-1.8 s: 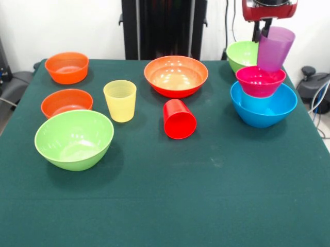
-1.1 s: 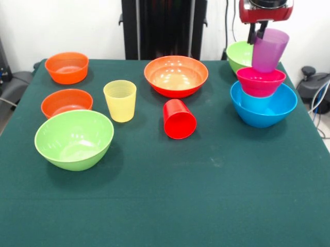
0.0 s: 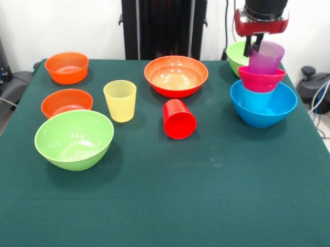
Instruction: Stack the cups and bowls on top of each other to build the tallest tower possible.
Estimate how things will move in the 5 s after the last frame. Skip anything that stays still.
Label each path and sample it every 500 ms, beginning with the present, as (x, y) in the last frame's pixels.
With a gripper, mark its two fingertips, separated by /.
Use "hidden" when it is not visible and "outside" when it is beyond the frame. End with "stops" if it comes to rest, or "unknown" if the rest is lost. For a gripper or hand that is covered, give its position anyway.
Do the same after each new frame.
purple cup: (265, 62) (269, 65) (256, 67) (259, 71) stops
gripper: (251, 56)/(251, 56) (255, 61)/(255, 61) (259, 63)/(244, 64) (258, 64)/(241, 65) (258, 65)/(240, 66) (259, 65)/(241, 65) (262, 49)/(242, 49) (255, 35)/(233, 35) (212, 43)/(191, 41) (177, 58)/(157, 57) (186, 86)/(166, 86)

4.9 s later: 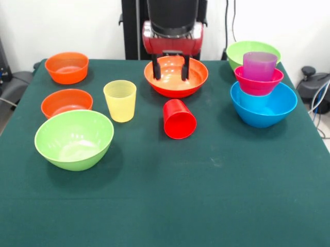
gripper: (183, 80)/(163, 80) (191, 103)/(171, 103) (173, 106)/(152, 107) (150, 105)/(128, 107) (143, 104)/(120, 106) (117, 92)/(96, 93) (90, 87)/(69, 88) (87, 85)/(66, 86) (101, 87)/(81, 89) (104, 92)/(86, 94) (100, 96)/(82, 97)

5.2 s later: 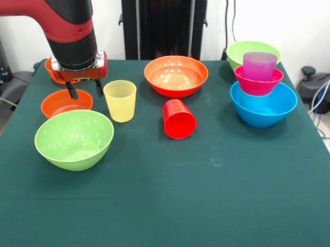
large green bowl: (74, 140) (74, 140) (74, 140) (74, 140) (78, 141) (72, 139) (51, 128) (51, 133) (99, 133) (177, 130) (188, 154)
small orange bowl: (67, 108) (67, 108) (67, 108) (67, 108) (67, 108) (69, 105) (75, 95) stops
gripper: (99, 97)/(81, 99) (100, 104)/(82, 106) (108, 108)/(90, 110) (120, 112)/(102, 114) (116, 113)/(98, 116) (104, 119)/(88, 120) (90, 125)/(90, 125) (90, 128)/(90, 128) (106, 119)/(106, 119) (160, 96)/(160, 96) (186, 72)/(186, 72)

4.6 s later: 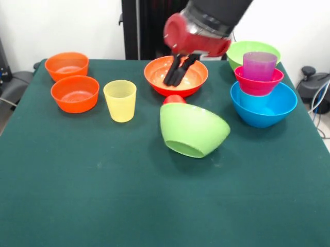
large green bowl: (193, 129) (187, 161) (196, 164) stops
red cup: (177, 114) (182, 114) (187, 113) (194, 112) (199, 111) stops
gripper: (166, 92)/(166, 92) (187, 69)/(187, 69) (199, 63)/(185, 61) (201, 65)/(178, 65) (212, 76)/(188, 78) (225, 99)/(203, 101) (216, 118)/(195, 120) (197, 126)/(177, 128) (179, 141)/(158, 141) (148, 163)/(126, 163) (135, 167)/(113, 166)

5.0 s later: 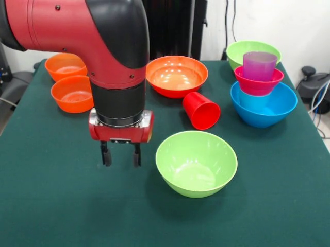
large green bowl: (196, 164) (196, 164) (196, 164) (196, 164) (196, 164) (196, 164) (196, 164) (196, 164) (191, 164) (190, 165) (194, 163)
gripper: (135, 167)/(113, 166) (142, 149)/(122, 149) (154, 134)/(134, 134) (159, 132)/(139, 132) (165, 133)/(145, 134) (163, 140)/(143, 141) (159, 152)/(138, 152) (163, 159)/(143, 159) (170, 151)/(151, 152) (171, 156)/(152, 157) (169, 164)/(165, 164)

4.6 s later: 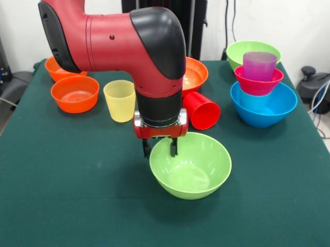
large green bowl: (190, 165) (195, 162) (199, 154) (197, 122) (199, 91) (215, 64) (244, 17) hidden hidden hidden (270, 0)
gripper: (171, 160)/(155, 161) (169, 164)/(165, 164) (168, 158)/(165, 158) (162, 115)/(162, 115) (162, 87)/(162, 87) (182, 62)/(182, 62) (216, 15)/(216, 15) outside outside outside outside

